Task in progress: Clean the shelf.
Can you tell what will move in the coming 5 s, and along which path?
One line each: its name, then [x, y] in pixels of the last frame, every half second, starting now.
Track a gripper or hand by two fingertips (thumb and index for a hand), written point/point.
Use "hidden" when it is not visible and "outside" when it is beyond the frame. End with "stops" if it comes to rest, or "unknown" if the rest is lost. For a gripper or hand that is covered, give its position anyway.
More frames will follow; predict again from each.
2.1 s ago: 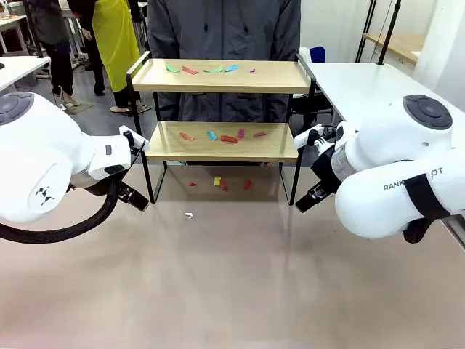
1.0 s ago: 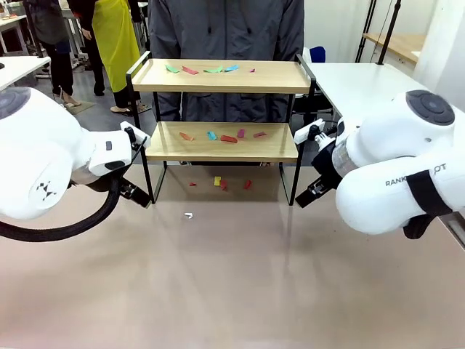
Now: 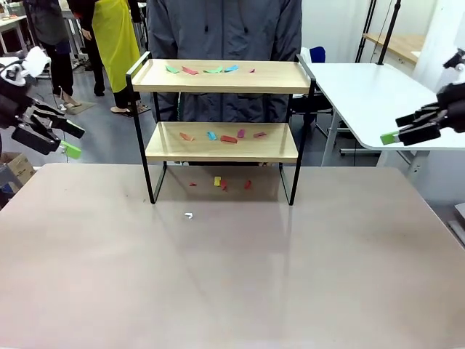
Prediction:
turquoise microfiber duster: hidden hidden hidden hidden hidden hidden [162, 112] [129, 107] [120, 111] [120, 110] [116, 100]
human hand: outside outside outside outside outside outside [154, 125]/[148, 131] [122, 104]/[117, 115] [111, 109]/[109, 125] [111, 108]/[110, 125] [105, 101]/[106, 118]
robot's left gripper: [79, 155]/[83, 135] [79, 156]/[84, 136] [79, 155]/[85, 137] [76, 162]/[89, 145] [65, 156]/[80, 137] [62, 153]/[78, 133] [62, 153]/[78, 133] [62, 153]/[78, 133] [62, 153]/[78, 133] [62, 153]/[78, 133] [54, 117]/[65, 102]
robot's right gripper: [397, 125]/[383, 139] [398, 126]/[385, 140] [406, 125]/[396, 138] [405, 132]/[401, 144] [408, 122]/[405, 132] stops

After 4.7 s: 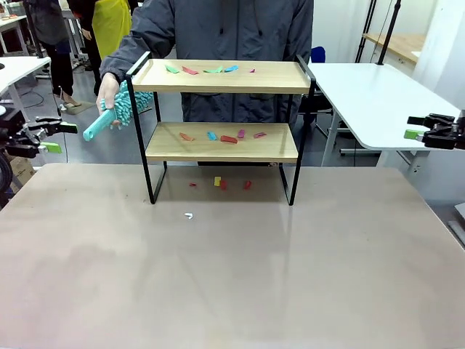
turquoise microfiber duster: [119, 109] [113, 94] [111, 88] [110, 88] [110, 89] [108, 90] [107, 91] [106, 94] [105, 97] [104, 99] [95, 103]
human hand: [110, 108]/[109, 124] [102, 97]/[104, 114] [98, 93]/[102, 110] [97, 93]/[102, 110] [97, 93]/[101, 111] [95, 94]/[100, 111] [94, 95]/[99, 111] [91, 97]/[99, 116] [88, 99]/[100, 120] [94, 116]/[100, 129] outside
robot's left gripper: [61, 149]/[76, 130] [48, 91]/[55, 78] [74, 74]/[59, 66] [95, 97]/[72, 87] [98, 92]/[71, 83] [101, 111]/[69, 100] [98, 121]/[74, 114] [92, 119]/[83, 117] [89, 121]/[84, 120] stops

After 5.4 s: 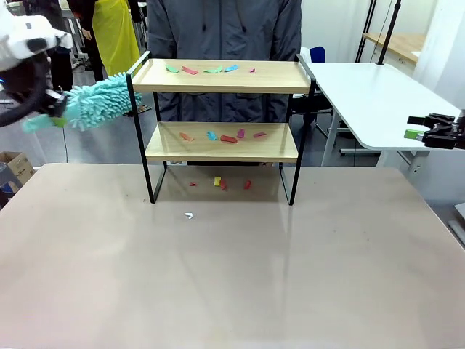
turquoise microfiber duster: [87, 105] [61, 147] [41, 183] [45, 198] [47, 207] [47, 207] [47, 207] [51, 206] [58, 205] [160, 144] [262, 84]
human hand: outside outside outside outside outside outside [226, 55]/[220, 63] [227, 56]/[220, 63] [227, 56]/[220, 63] [216, 92]/[209, 100] [204, 128]/[197, 137]
robot's left gripper: [59, 124]/[55, 123] outside outside outside outside outside outside outside outside [62, 139]/[65, 137] [214, 100]/[210, 99]

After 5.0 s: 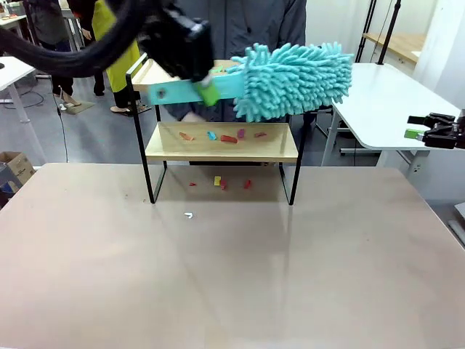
turquoise microfiber duster: [262, 84] [273, 89] [297, 49] [302, 32] [289, 42] [279, 58] [250, 65] [192, 61] [124, 45] [147, 23] [179, 16]
green paper scrap: hidden [172, 69] [172, 69] [172, 69] [172, 69] [172, 69] [168, 69] [157, 69] [127, 143] [104, 191] [100, 198]
pink paper scrap: hidden hidden [190, 71] [190, 71] [190, 71] [190, 71] [181, 71] [161, 71] [95, 149] [47, 245] [39, 264]
green paper scrap: [214, 70] hidden hidden [214, 70] [214, 70] [214, 70] [202, 70] [172, 70] [154, 135] [151, 151] [151, 151]
blue paper scrap: hidden [231, 68] hidden [231, 68] [231, 68] [231, 68] [231, 68] hidden [132, 145] hidden hidden
robot's left gripper: [214, 100]/[210, 99] [231, 104]/[226, 103] [287, 53]/[280, 54] [291, 49]/[283, 49] [298, 63]/[291, 63] [290, 73]/[283, 74] [264, 77]/[258, 77] [194, 71]/[188, 70] [114, 60]/[107, 58] [135, 33]/[127, 30] [147, 18]/[140, 17]

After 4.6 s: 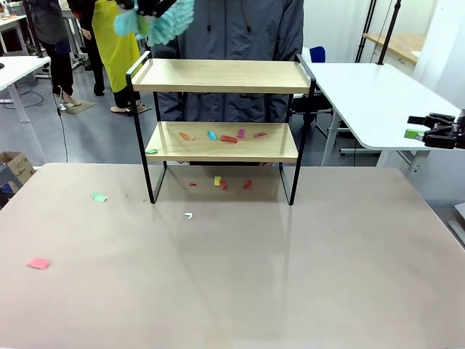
turquoise microfiber duster: [156, 18] [185, 16] [147, 150] [121, 233] [115, 242] [114, 244] [114, 244] [114, 244] [114, 244] [114, 244] [128, 237]
human hand: outside outside outside outside outside outside [211, 138]/[205, 151] [206, 157]/[201, 166] [204, 161]/[199, 170] stops
robot's left gripper: [145, 30]/[137, 27] [136, 22]/[130, 21] [52, 145]/[52, 142] [23, 221]/[25, 217] [26, 226]/[28, 221] [25, 226]/[27, 222] [25, 226]/[27, 222] [25, 226]/[27, 222] [25, 226]/[27, 222] [25, 226]/[27, 222] [30, 226]/[32, 221]

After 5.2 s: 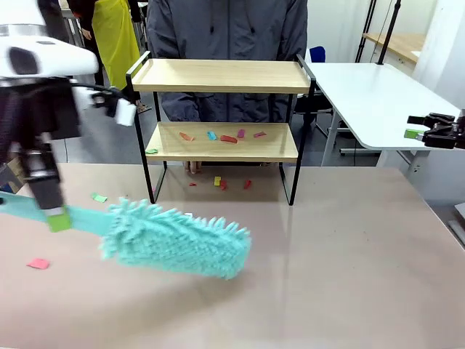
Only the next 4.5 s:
turquoise microfiber duster: [138, 232] [217, 222] [258, 204] [259, 206] [265, 206] [268, 204] [268, 205] [267, 207] [244, 214] [189, 213]
robot's left gripper: [59, 228]/[59, 224] [183, 233]/[177, 231] [242, 222]/[236, 222] [244, 227]/[238, 226] [261, 228]/[255, 228] [266, 229]/[261, 228] [272, 232]/[267, 232] [275, 236]/[269, 236] [246, 245]/[241, 245] [192, 247]/[187, 247]

